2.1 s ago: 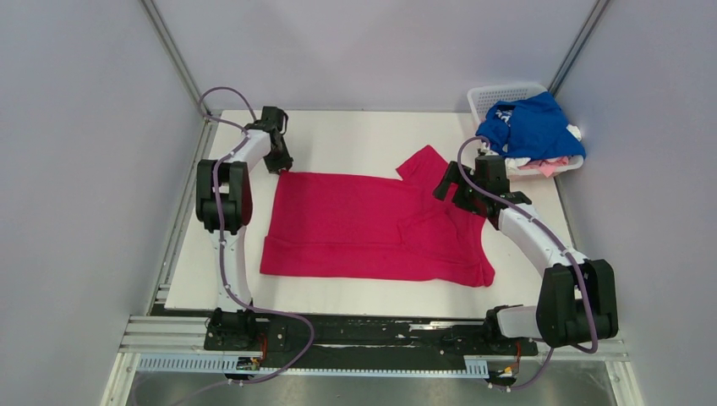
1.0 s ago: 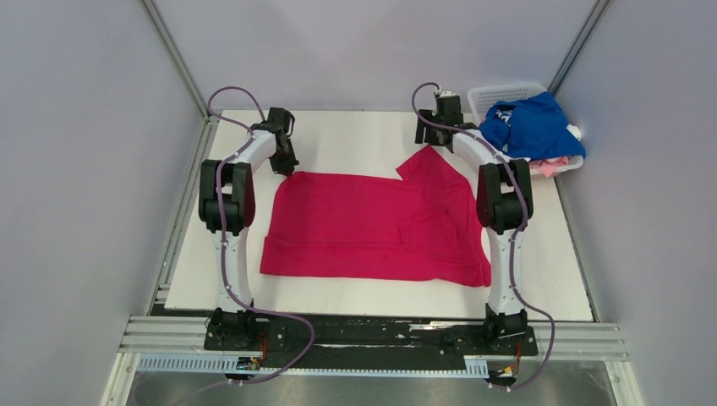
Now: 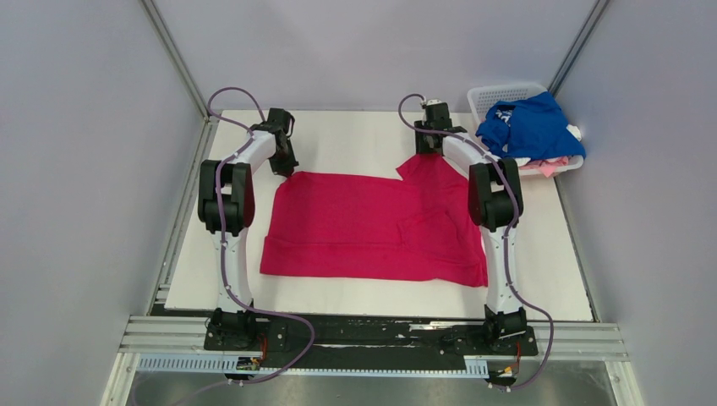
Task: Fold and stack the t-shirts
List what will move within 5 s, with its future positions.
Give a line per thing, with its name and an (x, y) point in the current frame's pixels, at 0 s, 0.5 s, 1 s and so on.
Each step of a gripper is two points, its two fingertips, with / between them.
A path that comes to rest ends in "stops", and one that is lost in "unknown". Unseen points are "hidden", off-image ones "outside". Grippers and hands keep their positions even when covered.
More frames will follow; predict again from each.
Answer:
red t-shirt: (378, 224) (378, 225) (378, 229) (378, 236) (378, 242) (378, 242) (378, 242) (378, 242) (378, 242) (378, 242) (375, 233)
robot's left gripper: (290, 176)/(290, 176) (290, 179)/(290, 179) (289, 186)/(289, 186) (280, 193)/(280, 193) (275, 205)/(275, 205) (258, 217)/(285, 208) (283, 202)/(309, 191) (282, 222)/(308, 213) (282, 209)/(309, 200) (293, 211)/(319, 202) (296, 223)/(321, 214)
robot's right gripper: (423, 149)/(433, 149) (428, 155)/(428, 155) (427, 168)/(427, 168) (444, 196)/(445, 196) (450, 226)/(451, 226) (425, 258)/(448, 261) (414, 222)/(445, 231) (387, 233)/(416, 235) (383, 231)/(412, 236) (409, 242)/(438, 256) (421, 230)/(444, 252)

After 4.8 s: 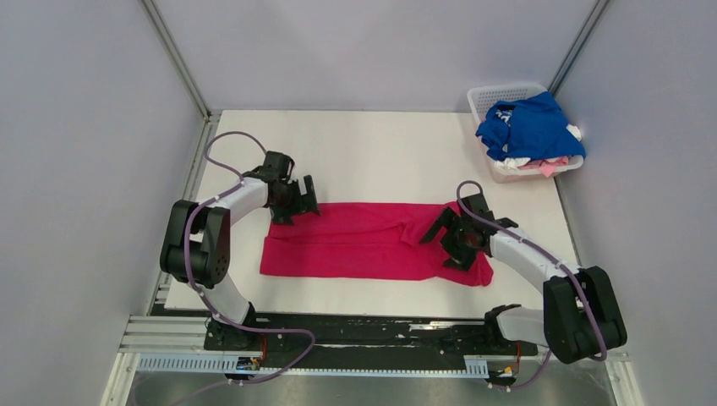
red t-shirt: (378, 242) (371, 216) (374, 205) (375, 200) (375, 200) (375, 200) (375, 202) (375, 214) (378, 202) (380, 191) (380, 183)
robot's left gripper: (295, 223)/(321, 214) (304, 235)/(329, 227) (345, 260)/(368, 257) (339, 245)/(364, 245) (305, 268)/(332, 268) (319, 276)/(326, 275) (325, 275)/(325, 275) (321, 292)/(321, 292) (340, 258)/(340, 258) (348, 211)/(348, 211) (348, 182)/(348, 182)
robot's right gripper: (421, 243)/(445, 264) (414, 175)/(438, 189) (390, 138)/(411, 140) (400, 140)/(427, 139) (379, 242)/(407, 239) (383, 286)/(401, 282) (391, 287)/(395, 286) (392, 306)/(392, 306) (390, 279)/(391, 279) (399, 232)/(399, 232) (407, 201)/(408, 201)

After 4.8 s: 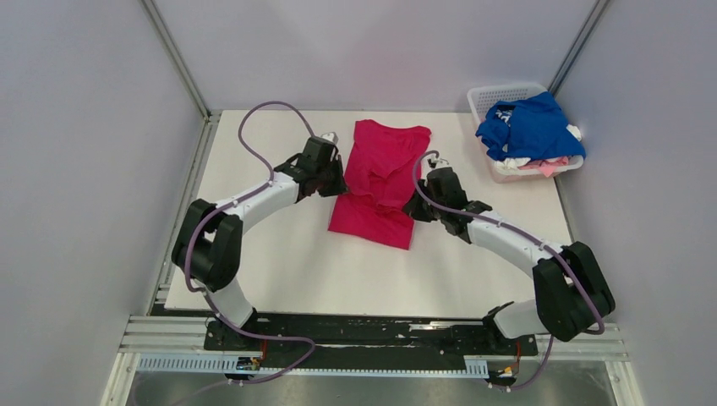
red t-shirt: (380, 184) (380, 182) (381, 179) (381, 179) (383, 177) (385, 172) (385, 172) (385, 172) (385, 175) (380, 196) (366, 217)
robot's left gripper: (347, 190)/(347, 190) (350, 179)/(350, 179) (340, 162)/(365, 156) (322, 189)/(348, 183) (309, 213)/(335, 205) (314, 214)/(340, 206) (329, 209)/(345, 204) (339, 210)/(341, 209) (341, 210)/(341, 210) (330, 223)/(330, 223) (310, 238)/(310, 238)
robot's right gripper: (404, 209)/(404, 209) (409, 196)/(410, 197) (407, 167)/(429, 177) (372, 191)/(396, 191) (345, 184)/(368, 184) (356, 172)/(378, 174) (386, 197)/(412, 199) (401, 217)/(426, 223) (402, 221)/(412, 225) (404, 243)/(404, 243) (392, 278)/(392, 278)

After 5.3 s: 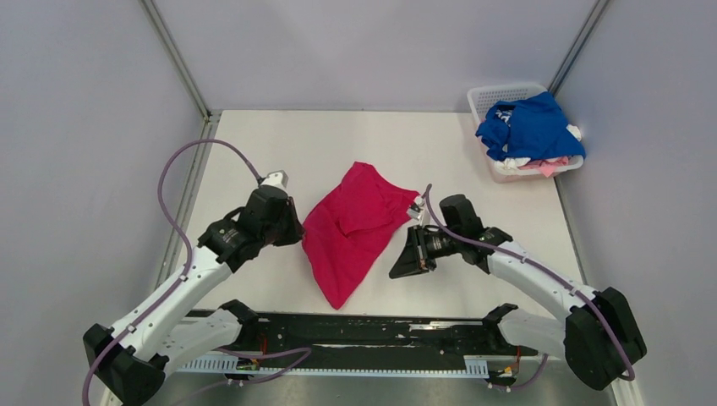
red t-shirt: (355, 229) (355, 228) (351, 225) (349, 226) (348, 226) (349, 223) (354, 216) (360, 210) stops
robot's left gripper: (304, 230)/(304, 230) (302, 220)/(302, 220) (283, 250)/(283, 250) (280, 252)/(280, 252) (277, 250)/(277, 250) (279, 224)/(279, 224) (313, 176)/(313, 176) (331, 166)/(331, 166) (320, 159)/(347, 150) (348, 170)/(371, 162) (347, 181)/(370, 171)
robot's right gripper: (389, 274)/(390, 274) (360, 279)/(366, 275) (319, 301)/(329, 283) (323, 300)/(328, 289) (329, 295)/(330, 294) (342, 254)/(342, 254) (380, 208)/(381, 208) (395, 194)/(396, 194) (395, 179)/(419, 179) (379, 181)/(396, 183) (385, 189)/(405, 198)

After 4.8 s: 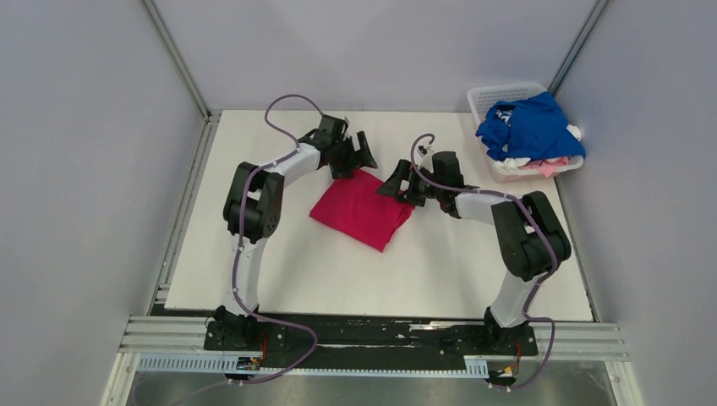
red t-shirt: (362, 209) (366, 217) (369, 221) (369, 220) (355, 209) (305, 174) (270, 149) (252, 140) (242, 136) stops
robot's left gripper: (353, 176)/(376, 166) (339, 195)/(362, 185) (323, 191)/(348, 181) (321, 219)/(341, 212) (328, 200)/(328, 200) (275, 155)/(275, 155) (239, 131)/(239, 131) (228, 117)/(228, 117) (203, 120)/(228, 116) (234, 114)/(261, 102) (288, 208)/(317, 201)
robot's right gripper: (378, 189)/(397, 196) (385, 188)/(404, 197) (406, 171)/(429, 178) (435, 198)/(461, 209) (441, 204)/(468, 216) (446, 210)/(474, 223) (456, 211)/(487, 223) (456, 215)/(487, 226) (457, 212)/(488, 222) (455, 207)/(485, 220) (451, 209)/(479, 221)

